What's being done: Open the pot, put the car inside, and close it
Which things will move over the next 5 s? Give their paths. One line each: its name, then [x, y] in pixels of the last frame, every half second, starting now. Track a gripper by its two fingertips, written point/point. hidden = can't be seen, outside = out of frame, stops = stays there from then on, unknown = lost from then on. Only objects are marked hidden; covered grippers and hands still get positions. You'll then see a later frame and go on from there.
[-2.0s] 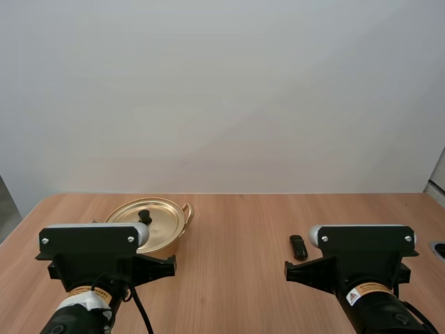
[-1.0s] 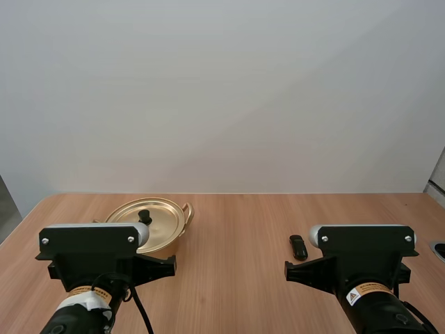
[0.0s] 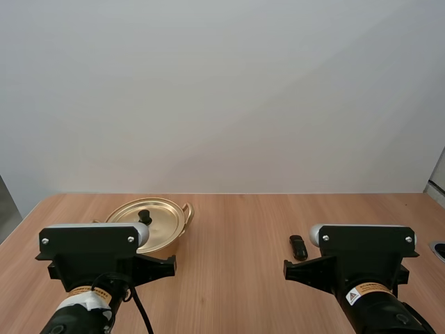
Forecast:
robot's left gripper: [133, 236]/[133, 236] [121, 197]/[121, 197] [95, 145]/[95, 145] [122, 148]/[122, 148] [136, 159]/[136, 159] [134, 173]/[134, 173] [137, 175]/[137, 175] [135, 185]/[140, 186] [130, 205]/[153, 210] [132, 214]/[154, 218] [134, 215]/[153, 220]
robot's right gripper: [327, 248]/[327, 248] [326, 235]/[326, 235] [347, 183]/[347, 183] [345, 150]/[345, 150] [365, 133]/[365, 133] [334, 168]/[334, 168] [317, 201]/[317, 201] [328, 192]/[328, 192] stops

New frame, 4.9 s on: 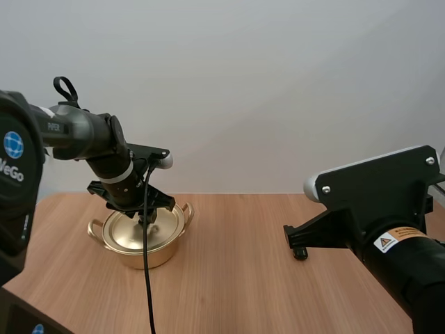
gold pot lid with black knob: [143, 225] [143, 225] [139, 174] [123, 45] [106, 7] [99, 1] [99, 1] [99, 1] [99, 1] [99, 1] hidden
black toy car: [298, 248] [298, 248] [298, 248] [298, 248] [298, 248] [298, 248] [298, 248] [299, 247] [299, 243] [292, 207] [234, 168]
robot's left gripper: [133, 215]/[154, 220] [138, 216]/[150, 219] [132, 161]/[145, 165] [116, 43]/[134, 48] outside outside outside outside outside outside outside
robot's right gripper: [326, 194]/[326, 194] [326, 194]/[326, 194] [324, 199]/[324, 199] [310, 206]/[310, 206] [309, 204]/[309, 204] [295, 232]/[315, 226] [290, 239]/[316, 231] [291, 250]/[312, 244] [295, 249]/[304, 245] [289, 210]/[299, 207] [243, 154]/[253, 150]

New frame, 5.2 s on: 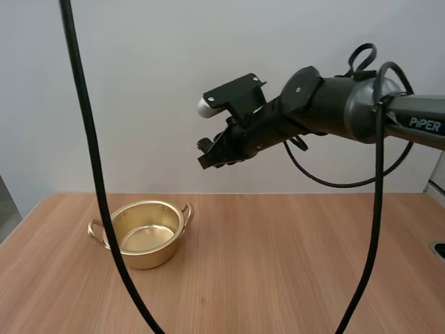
gold pot lid with black knob: hidden hidden hidden hidden hidden hidden hidden [111, 68] [131, 157] [140, 213] [141, 221]
black toy car: [211, 152] [163, 191] [146, 216] [144, 227] [147, 230] [150, 231] [152, 232] [152, 232] [152, 232] hidden hidden
robot's left gripper: outside outside outside outside outside outside outside [100, 56]/[120, 62] [127, 162]/[141, 166] [135, 203]/[148, 207] [135, 208]/[147, 212]
robot's right gripper: [224, 156]/[234, 151] [163, 199]/[170, 192] [147, 224]/[153, 215] [147, 232]/[152, 223] [150, 238]/[154, 228] [137, 220]/[152, 195] [184, 156]/[188, 152] [262, 98]/[262, 98] [292, 70]/[293, 70] [294, 70]/[294, 70] [295, 74]/[295, 74]

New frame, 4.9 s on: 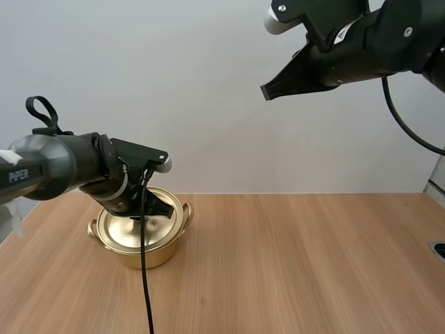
robot's left gripper: [135, 209]/[147, 213] [135, 209]/[148, 213] [137, 214]/[149, 218] [134, 213]/[154, 220] [125, 170]/[158, 177] [116, 147]/[157, 151] [93, 167]/[141, 168] [101, 186]/[144, 191] [127, 204]/[128, 204] [131, 203]/[131, 203] [136, 228]/[137, 228]
robot's right gripper: [295, 73]/[295, 73] [297, 74]/[297, 74] [297, 73]/[297, 73] [297, 73]/[297, 73] [297, 73]/[297, 73] [297, 75]/[297, 75] [305, 74]/[305, 74] [325, 73]/[325, 73] stops

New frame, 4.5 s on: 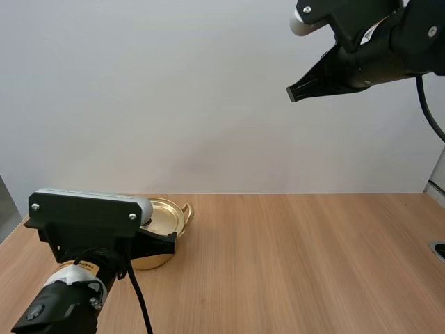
robot's left gripper: [131, 203]/[131, 203] [136, 228]/[137, 228] [128, 241]/[128, 241] [130, 239]/[130, 239] [133, 233]/[133, 233] stops
robot's right gripper: [326, 75]/[326, 75] [326, 75]/[326, 75] [316, 87]/[316, 87] [316, 85]/[316, 85] [313, 92]/[313, 92] [302, 150]/[302, 150] [317, 201]/[317, 201] [332, 203]/[332, 203] [318, 236]/[318, 236] [314, 244]/[314, 244] [314, 244]/[314, 244]

